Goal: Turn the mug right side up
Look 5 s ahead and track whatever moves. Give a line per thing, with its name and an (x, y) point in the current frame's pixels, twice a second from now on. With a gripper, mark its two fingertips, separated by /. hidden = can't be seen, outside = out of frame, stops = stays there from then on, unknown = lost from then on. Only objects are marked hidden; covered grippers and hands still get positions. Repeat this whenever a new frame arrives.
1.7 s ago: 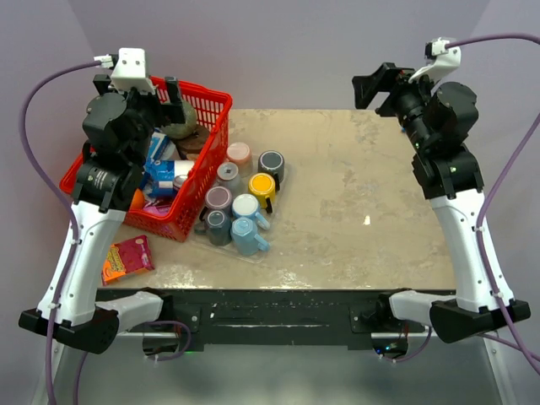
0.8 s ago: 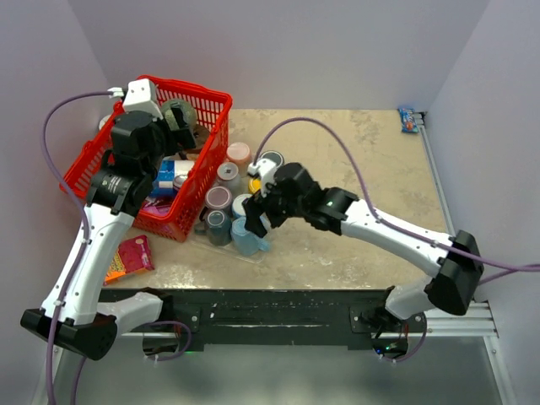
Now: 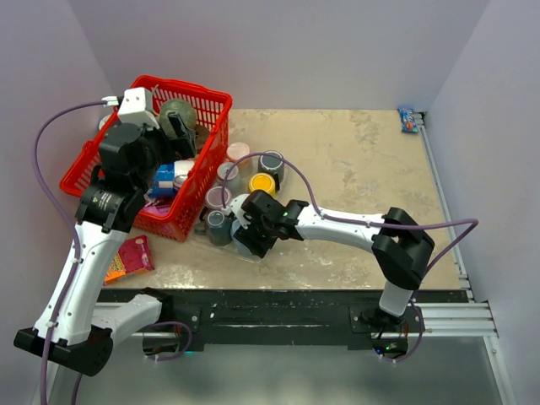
light blue faceted mug: (246, 236) (247, 234) (250, 227) (270, 185) (314, 122) (309, 101) (290, 105) (290, 107) (295, 109) (310, 125) (325, 144)
robot's left gripper: (158, 136)/(193, 131) (157, 136)/(192, 131) (147, 127)/(183, 124) (182, 113)/(211, 117) (264, 137)/(275, 146) (286, 139)/(278, 149) (289, 139)/(283, 145) (288, 137)/(285, 138) (293, 138)/(292, 139) (302, 145)/(304, 145) (319, 167)/(323, 168)
robot's right gripper: (254, 252)/(262, 239) (258, 245)/(261, 241) (260, 238)/(262, 234) (280, 196)/(284, 193) (316, 135)/(321, 135) (305, 120)/(309, 118) (285, 130)/(288, 128) (281, 132)/(284, 130) (282, 135)/(298, 131) (316, 146)/(345, 157) (347, 167)/(375, 183)

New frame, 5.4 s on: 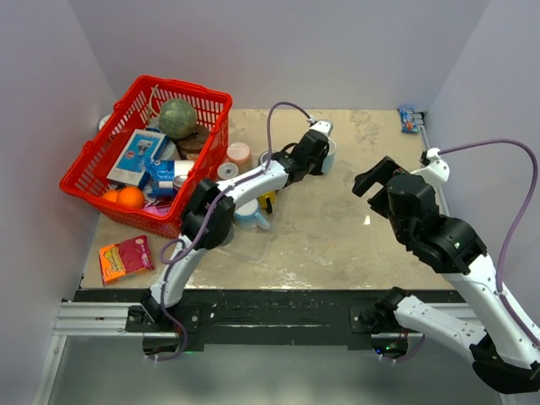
white and blue gradient mug: (247, 211) (247, 211) (247, 211) (247, 211) (247, 211) (247, 211) (247, 211) (247, 211) (249, 210) (271, 181) (299, 134)
robot's left gripper: (316, 163)/(320, 164) (319, 161)/(324, 162) (317, 152)/(336, 157) (299, 133)/(328, 139) (227, 131)/(259, 132) (202, 129)/(237, 132) (207, 134)/(241, 139) (210, 134)/(244, 140) (211, 132)/(245, 138) (209, 129)/(243, 134) (238, 124)/(267, 133)
robot's right gripper: (358, 176)/(386, 194) (361, 181)/(389, 199) (357, 181)/(386, 199) (347, 177)/(377, 192) (283, 185)/(310, 186) (249, 213)/(270, 203) (251, 220)/(265, 208) (257, 221)/(260, 218) (259, 222)/(262, 219) (265, 202)/(268, 200) (304, 153)/(307, 152)

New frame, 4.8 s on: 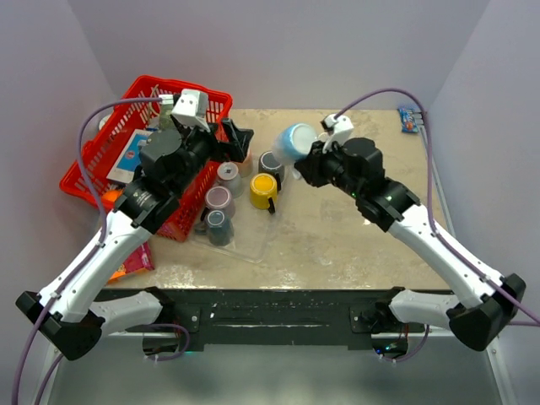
white and blue gradient mug: (294, 145) (308, 112) (306, 106) (302, 109) (304, 106) (317, 114) (329, 134) (353, 163) (356, 170) (355, 174) (355, 175)
robot's left gripper: (220, 124)/(252, 131) (278, 129)/(294, 148) (301, 136)/(298, 153) (301, 140)/(298, 145) (304, 139)/(303, 141) (310, 142)/(311, 143) (317, 158)/(320, 159) (337, 180)/(341, 182) (342, 184)/(345, 186) (338, 185)/(341, 187) (339, 186)/(342, 189)
robot's right gripper: (296, 164)/(300, 163) (309, 132)/(312, 131) (308, 132)/(311, 129) (303, 138)/(306, 135) (302, 133)/(305, 131) (307, 134)/(333, 134) (335, 142)/(365, 153) (363, 132)/(393, 148) (385, 127)/(415, 148) (382, 138)/(414, 157) (391, 145)/(421, 166)

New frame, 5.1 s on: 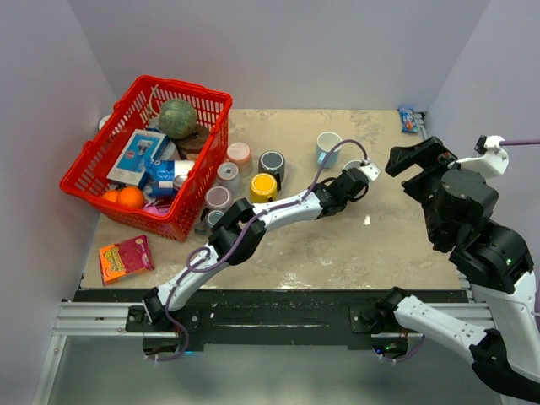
robot's left gripper: (339, 186)/(342, 189) (343, 176)/(352, 185) (326, 165)/(347, 184) (271, 162)/(301, 169) (261, 189)/(282, 191) (261, 190)/(281, 188) (255, 197)/(279, 195) (259, 203)/(281, 202) (262, 205)/(282, 205) (265, 202)/(276, 202) (260, 205)/(268, 205)
robot's right gripper: (393, 146)/(423, 168) (391, 149)/(421, 170) (381, 143)/(413, 163) (343, 138)/(376, 153) (337, 142)/(370, 155) (344, 145)/(377, 159) (330, 172)/(361, 181) (330, 192)/(360, 196) (331, 199)/(360, 202) (328, 206)/(356, 212) (327, 207)/(356, 212)

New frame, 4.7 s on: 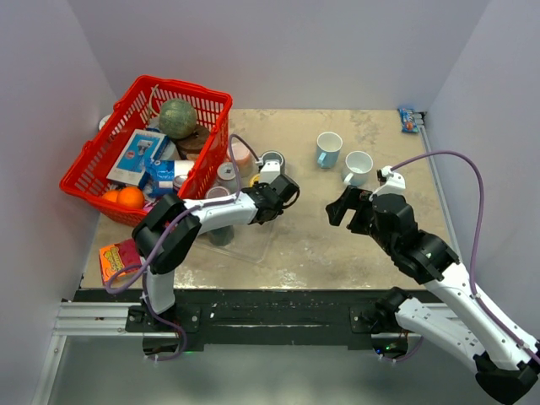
yellow mug with black handle: (263, 192) hidden hidden (262, 202) (266, 198) (265, 201) (263, 201) (266, 200) (271, 209) stops
robot's left gripper: (264, 204)/(272, 204) (260, 202)/(269, 201) (261, 200)/(265, 200) (258, 203)/(262, 203) (264, 184)/(267, 184) (266, 192)/(270, 191) (264, 188)/(267, 188) (265, 190)/(268, 189) (269, 199)/(273, 198) stops
robot's right gripper: (328, 206)/(356, 212) (328, 208)/(356, 214) (327, 209)/(355, 215) (316, 212)/(342, 215) (292, 211)/(311, 214) (283, 216)/(299, 219) (286, 218)/(305, 219) (270, 226)/(283, 223) (266, 213)/(276, 208) (261, 214)/(272, 209) (263, 216)/(264, 216)

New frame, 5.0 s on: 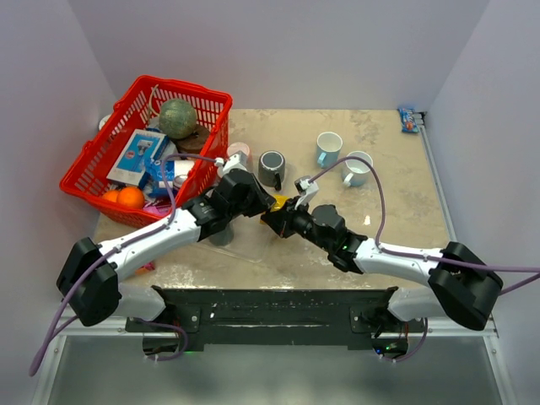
yellow mug with black handle: (275, 210) (293, 206) (309, 205) (307, 212) (309, 219) (305, 224) (286, 225) (281, 228) (281, 231) (306, 219) (363, 209)
robot's left gripper: (271, 202)/(274, 200) (262, 196)/(282, 191) (254, 212)/(275, 215) (282, 215)/(298, 225) (293, 210)/(299, 214) (294, 216)/(295, 217) (271, 221)/(271, 221) (267, 225)/(268, 225) (268, 224)/(272, 226) (252, 203)/(280, 212) (238, 204)/(267, 212)
robot's right gripper: (263, 216)/(264, 216) (272, 215)/(273, 215) (302, 191)/(303, 192) (303, 187)/(304, 187) (301, 197)/(301, 198) (309, 202)/(313, 210) (305, 216)/(326, 220) (284, 229)/(302, 224) (294, 228)/(294, 228) (315, 223)/(316, 223) (377, 221)/(378, 222)

